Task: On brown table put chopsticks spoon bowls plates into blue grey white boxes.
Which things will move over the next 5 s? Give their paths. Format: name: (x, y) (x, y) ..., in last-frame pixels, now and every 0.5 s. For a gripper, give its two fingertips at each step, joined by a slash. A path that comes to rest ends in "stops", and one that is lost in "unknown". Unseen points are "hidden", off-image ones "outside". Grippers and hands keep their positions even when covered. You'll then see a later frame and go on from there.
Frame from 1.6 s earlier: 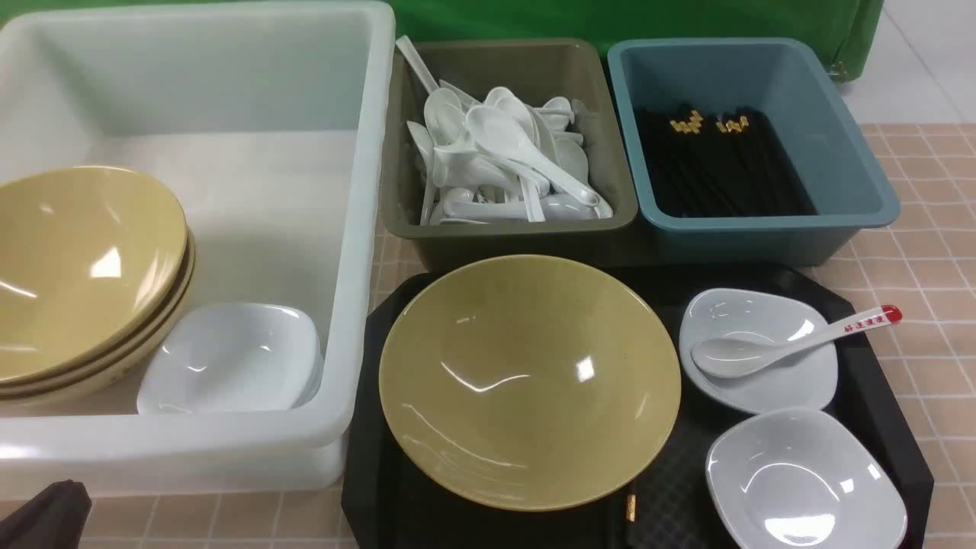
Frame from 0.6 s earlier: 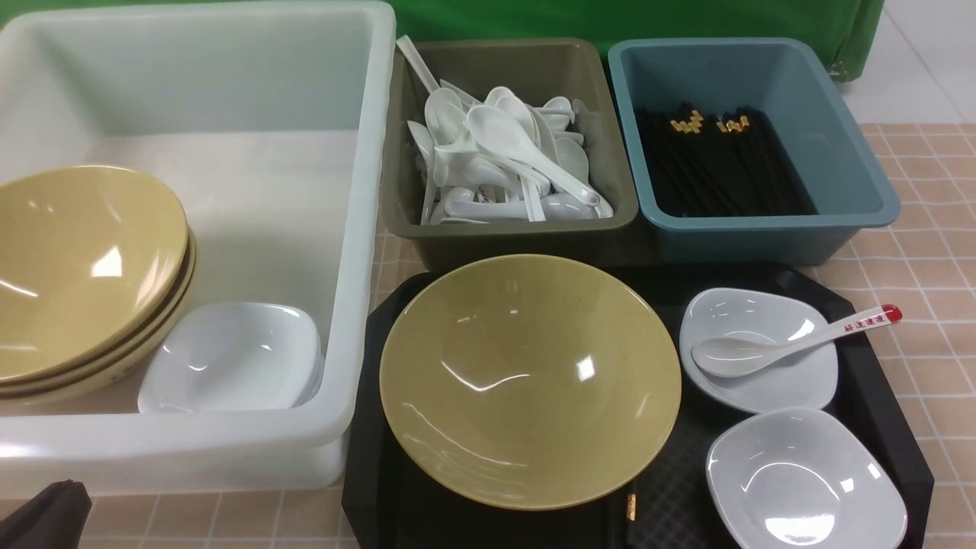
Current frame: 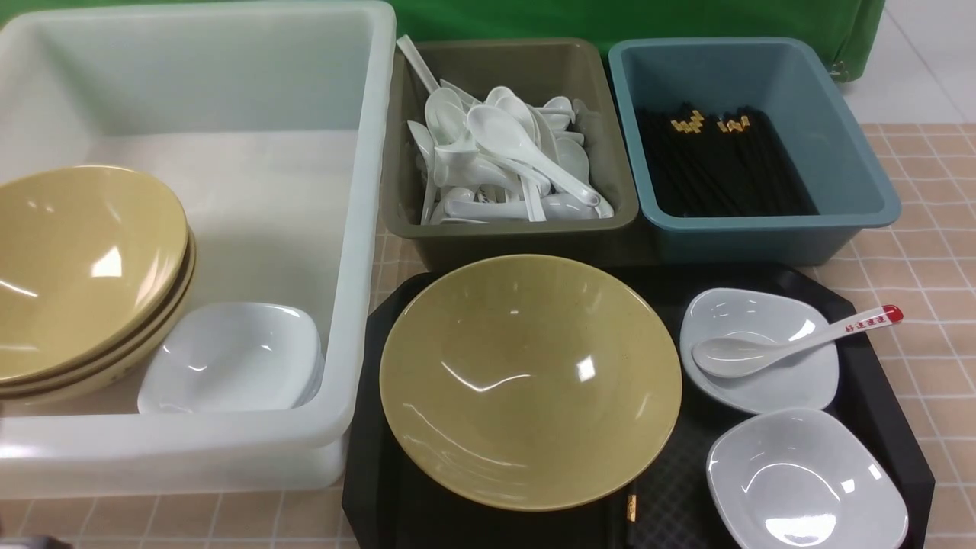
large yellow bowl: (529, 381) (529, 381) (529, 381) (529, 381) (529, 381) (529, 381) (610, 412) (610, 412) (602, 407) (618, 236) (191, 132)
black chopstick with gold band: (631, 429) (631, 429) (631, 429) (631, 429) (631, 429) (631, 429) hidden hidden hidden (702, 432) (702, 432)
black chopstick with gold band: (618, 429) (618, 429) (618, 429) (618, 429) (618, 429) (618, 429) hidden hidden hidden (666, 432) (666, 432)
robot's left gripper: (5, 410)/(6, 410) outside outside (218, 139)/(219, 139) (567, 352)/(567, 352) (622, 418)/(623, 419) (696, 371)/(703, 377) (507, 292)/(547, 335) (504, 324)/(520, 341) (491, 104)/(492, 105) outside
robot's right gripper: outside outside outside outside (852, 467)/(856, 464) outside outside outside/(843, 547) stops

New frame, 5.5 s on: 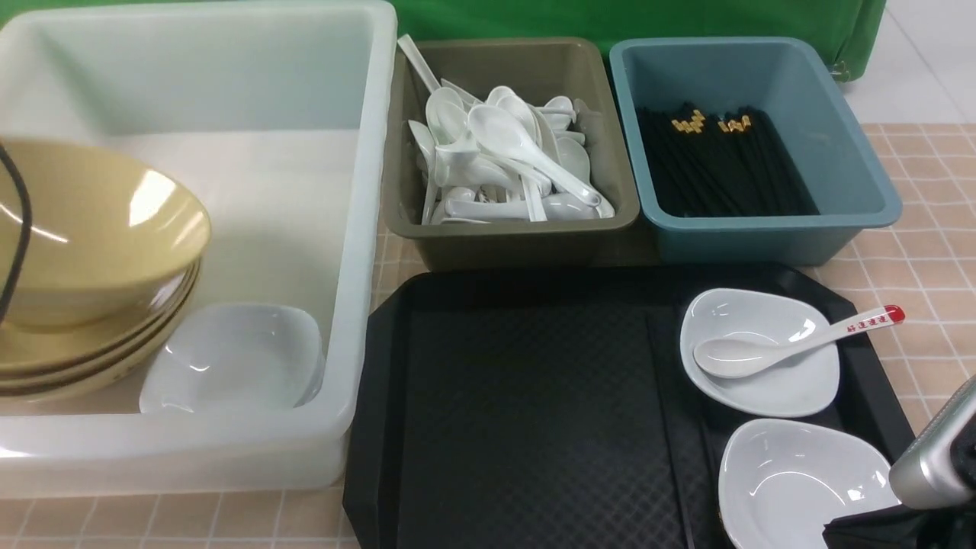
large yellow bowl: (67, 232) (61, 242) (55, 252) (49, 262) stops
white spoon with red tip: (791, 345) (791, 345) (791, 345) (791, 345) (790, 335) (788, 334) (799, 350) (806, 361) (748, 284) (601, 81) (570, 149)
robot's right gripper: (836, 547)/(840, 542) (834, 542)/(838, 537) (840, 452)/(866, 429) (770, 360)/(813, 332) (735, 368)/(770, 340) (761, 350)/(764, 347) (732, 348)/(772, 308) (746, 369)/(762, 354) (690, 198)/(707, 190) outside outside

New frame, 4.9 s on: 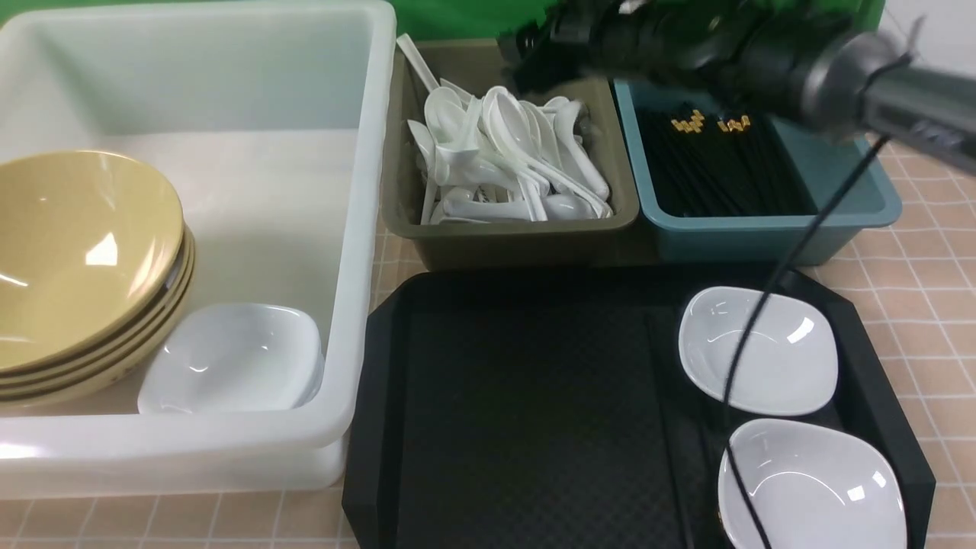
small white dish: (811, 493) (811, 493) (811, 493) (783, 489) (591, 263) (256, 221) (230, 361) stops
small white dish: (758, 351) (758, 351) (758, 351) (758, 351) (758, 351) (758, 351) (758, 351) (758, 351) (730, 362) (722, 363) (725, 390)
black chopstick with gold band: (702, 432) (702, 432) (702, 432) (694, 432) (692, 432) (692, 432) (692, 432) (692, 432) (674, 430) (665, 430) (665, 430)
robot's right gripper: (502, 43)/(546, 15) (751, 53)/(813, 26) (840, 454)/(891, 420) (804, 474)/(838, 454) (732, 271)/(740, 268) (337, 197)/(346, 193) (281, 245)/(316, 214) (759, 305)/(767, 296) (671, 371)/(684, 365) (759, 341)/(808, 323) (751, 365)/(767, 360)

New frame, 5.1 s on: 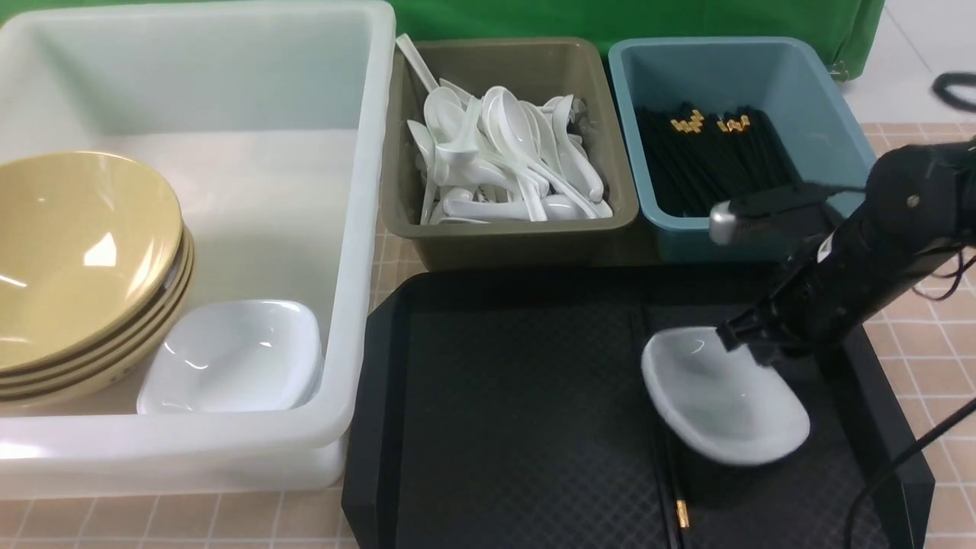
small white dish: (726, 395) (716, 405) (718, 381) (706, 354) (699, 322) (369, 166) (263, 322) (230, 358) stops
black chopstick with gold band: (665, 430) (655, 430) (629, 431) (604, 432) (604, 432) (604, 432) (604, 432) (604, 432) (603, 434) (602, 436) (615, 432)
black chopstick with gold band: (654, 432) (647, 432) (622, 432) (598, 433) (598, 433) (598, 433) (598, 433) (598, 434) (599, 439) (599, 443) (606, 449)
robot's right gripper: (758, 353)/(766, 350) (761, 340)/(784, 332) (752, 382)/(768, 377) (782, 285)/(791, 282) (753, 284)/(761, 281) (429, 124)/(437, 123) (282, 286)/(301, 274) (611, 334)/(637, 302) (590, 443)/(621, 421) (600, 450)/(610, 440) (617, 369)/(620, 365)

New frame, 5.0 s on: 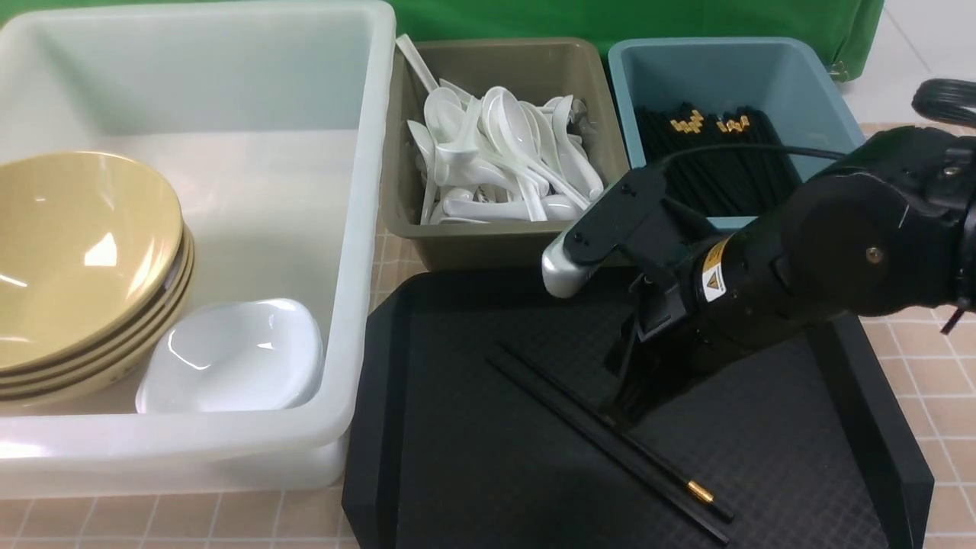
black chopstick with gold band: (616, 432) (617, 431) (618, 429) (618, 429) (612, 433) (604, 371) (697, 230) (761, 165) stops
black chopstick with gold band: (607, 450) (607, 450) (608, 450) (608, 450) (607, 441) (601, 374) (685, 233) (743, 168) stops
robot's right gripper: (619, 370)/(622, 366) (633, 469)/(646, 452) (639, 409)/(641, 406) (647, 415)/(656, 400) (633, 465)/(643, 450) (628, 398)/(637, 384) (666, 43)/(683, 27) (713, 121)/(749, 115) outside outside outside

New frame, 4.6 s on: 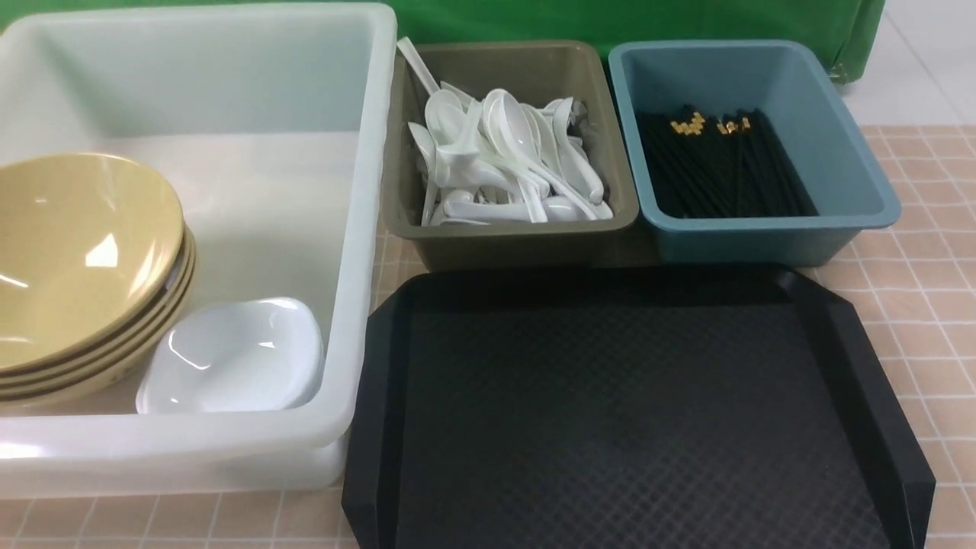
robot's left gripper: outside outside outside outside outside (63, 483)/(64, 483) (87, 495)/(87, 495) stops

